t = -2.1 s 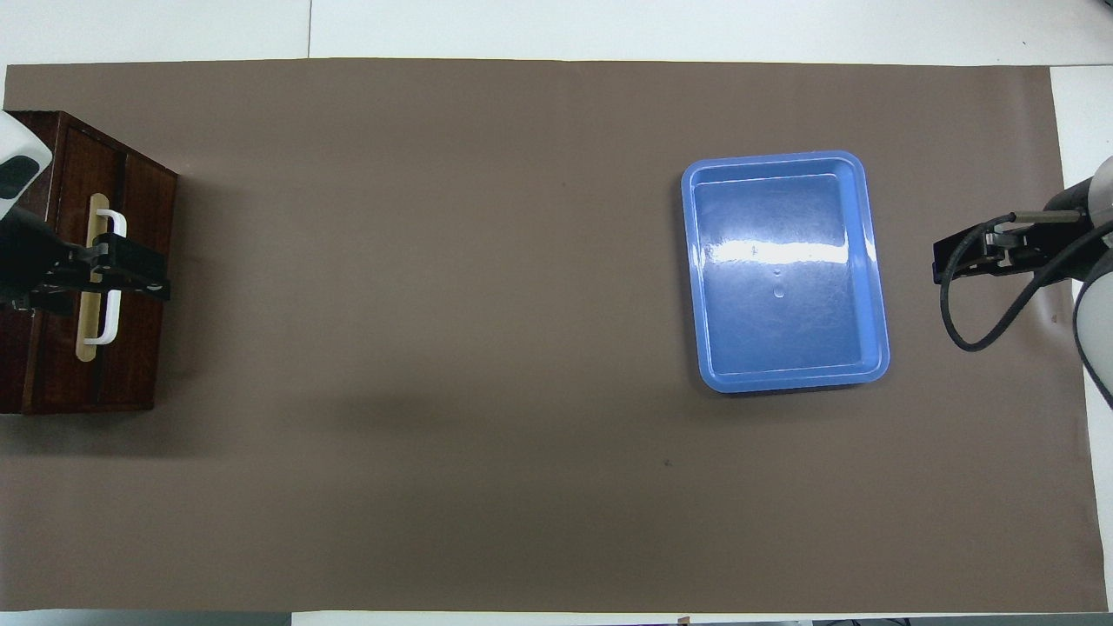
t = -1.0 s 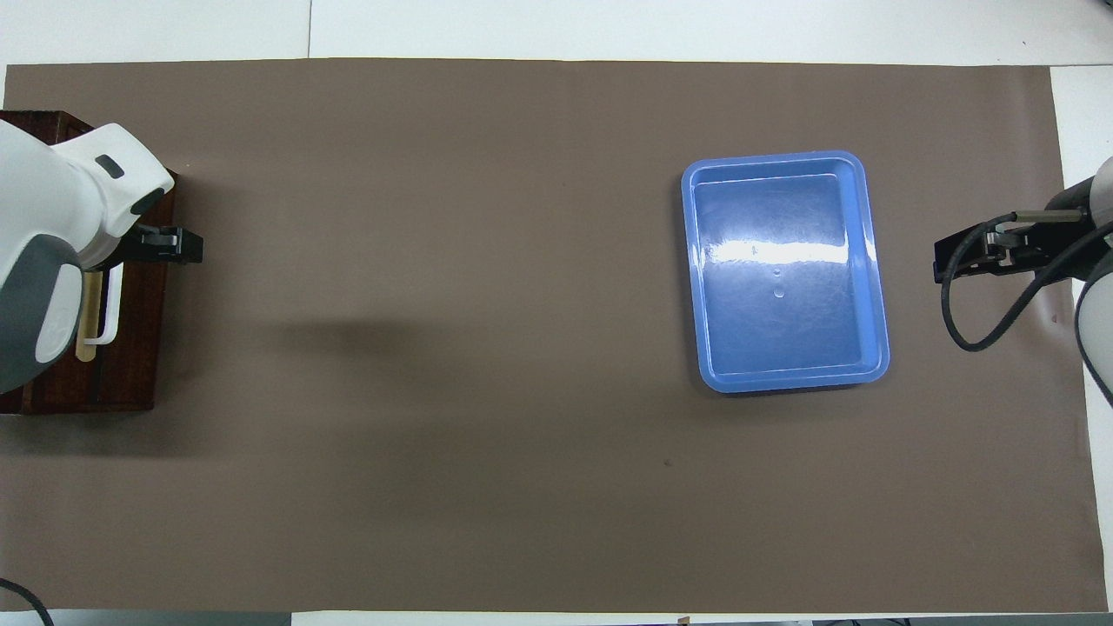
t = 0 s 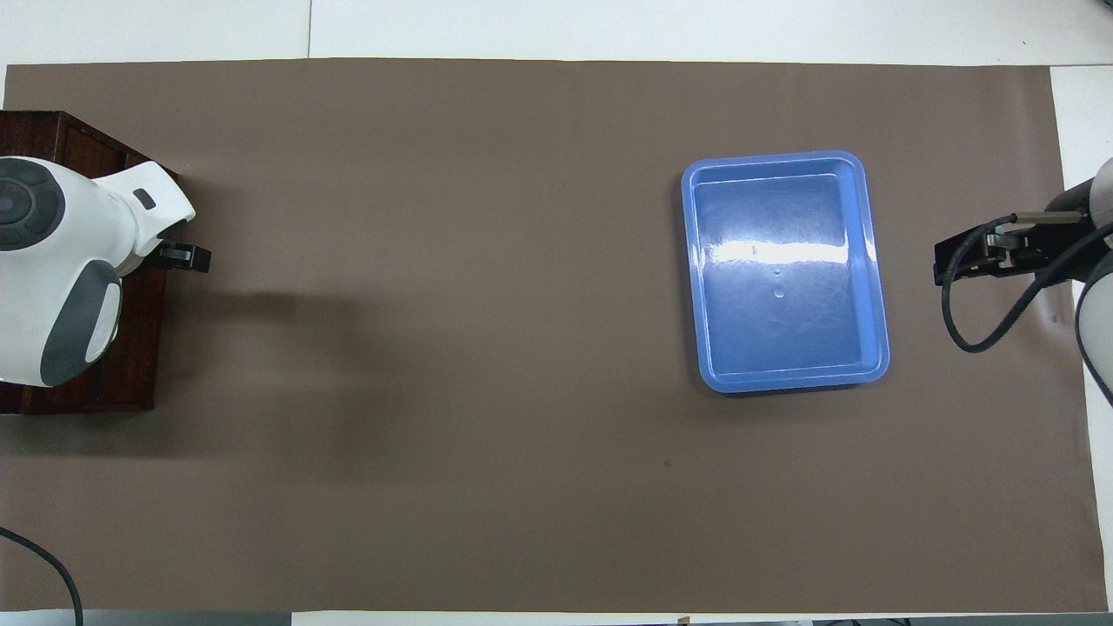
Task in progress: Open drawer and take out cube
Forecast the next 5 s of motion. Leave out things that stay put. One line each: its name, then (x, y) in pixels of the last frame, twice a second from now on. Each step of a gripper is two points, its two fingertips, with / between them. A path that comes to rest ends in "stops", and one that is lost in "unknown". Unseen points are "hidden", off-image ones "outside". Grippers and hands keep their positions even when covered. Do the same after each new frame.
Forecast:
wooden drawer with white handle: (73, 264) (75, 264) (117, 265) (138, 265) stops
yellow cube: hidden hidden hidden hidden hidden (148, 271) (148, 271) (148, 271) (148, 271) (151, 271) (127, 250)
robot's left gripper: (186, 259)/(107, 247) (202, 260)/(125, 248) (306, 259)/(234, 253) (324, 254)/(252, 253) (330, 241)/(257, 247) (190, 191)/(110, 219) (174, 225)/(101, 253) (175, 242)/(102, 267) (171, 251)/(97, 273) (164, 256)/(121, 268) (144, 235)/(99, 249)

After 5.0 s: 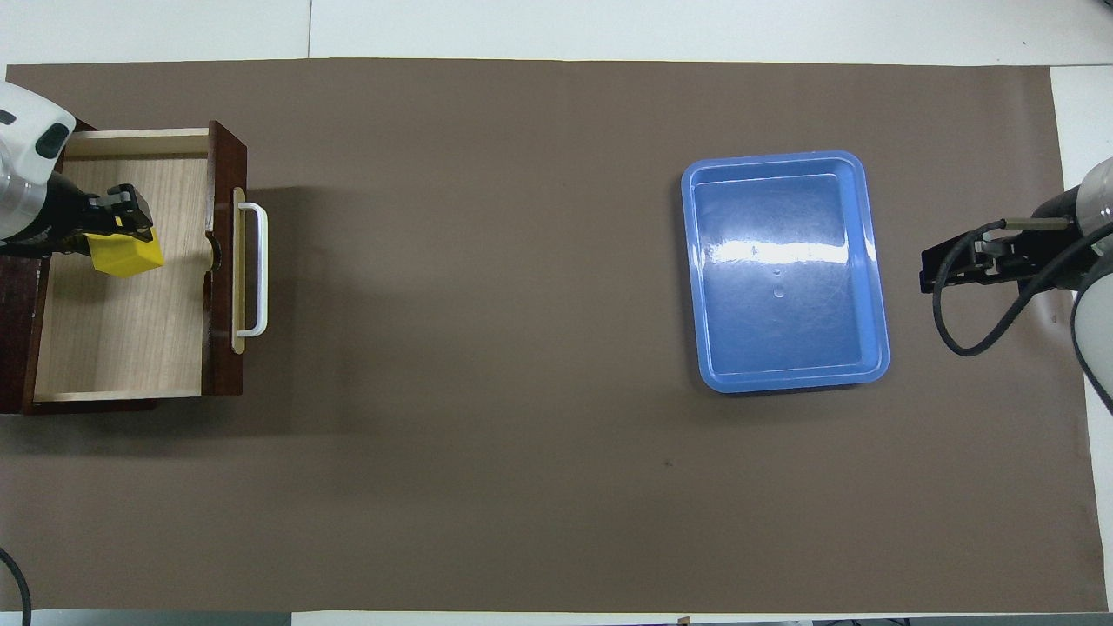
wooden drawer with white handle: (143, 263) (143, 263) (143, 263) (143, 263) (143, 263) (143, 263) (143, 263) (143, 263) (143, 263) (133, 263) (110, 263)
yellow cube: (125, 249) (244, 240) (395, 261) (491, 301) (524, 327) (527, 325) (527, 325) (526, 325) (523, 320) (552, 314) (627, 316)
robot's left gripper: (141, 233)/(95, 247) (271, 217)/(238, 254) (379, 224)/(379, 272) (482, 287)/(491, 330) (508, 303)/(519, 346) (509, 302)/(521, 345) (508, 304)/(519, 346) (508, 306)/(520, 348) (498, 293)/(513, 347) (366, 229)/(377, 301) (222, 199)/(215, 269)
robot's right gripper: (1021, 284)/(928, 282) (889, 329)/(813, 287) (691, 360)/(643, 296) (600, 368)/(575, 295) (576, 360)/(555, 292) (560, 359)/(539, 290) (547, 369)/(523, 300) (537, 351)/(524, 308) (533, 344)/(521, 303) (567, 312)/(558, 271) (709, 271)/(706, 233)

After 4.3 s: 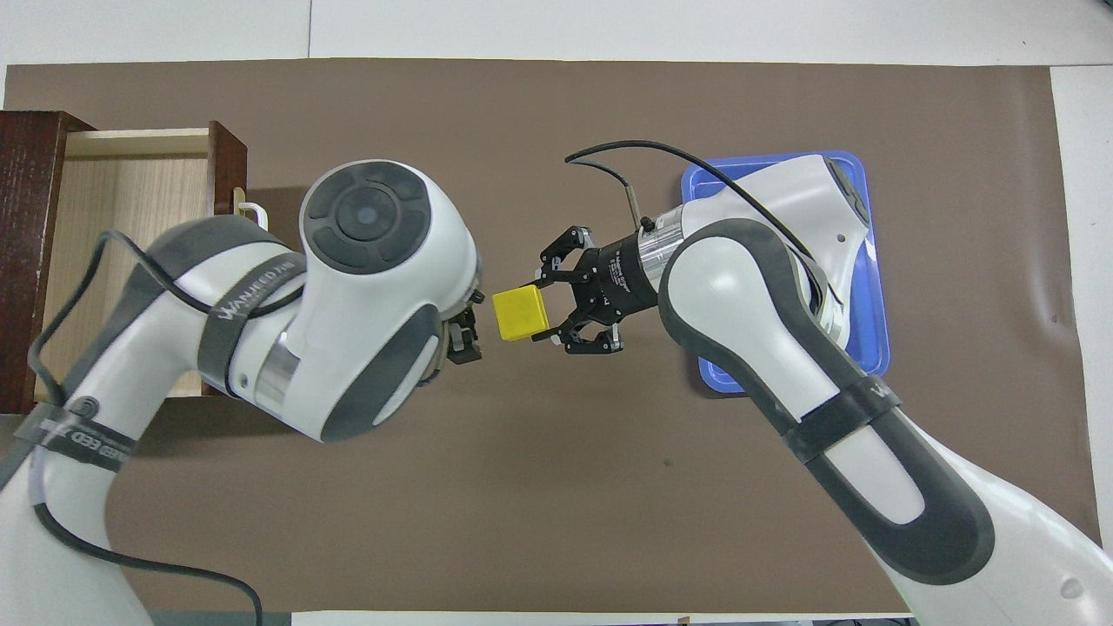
wooden drawer with white handle: (143, 263) (119, 263) (96, 264) (73, 264) stops
yellow cube: (520, 313) (595, 315) (671, 318) (746, 320) (747, 328) stops
robot's left gripper: (450, 259)/(470, 333) (257, 198)/(259, 269) (169, 198)/(156, 268) (100, 203)/(83, 273) (123, 210)/(76, 280) (186, 264)/(99, 294) (200, 295)/(113, 318) (195, 298)/(107, 317) (191, 302)/(102, 321) (190, 307)/(100, 326) (167, 304)/(77, 327)
robot's right gripper: (535, 335)/(524, 294) (660, 276)/(656, 236) (741, 297)/(737, 261) (748, 341)/(743, 307) (749, 353)/(743, 317) (769, 347)/(754, 286) (863, 294)/(810, 244) (945, 231)/(866, 225) (1041, 286)/(942, 291) (1014, 285)/(921, 292) (1023, 286)/(928, 294)

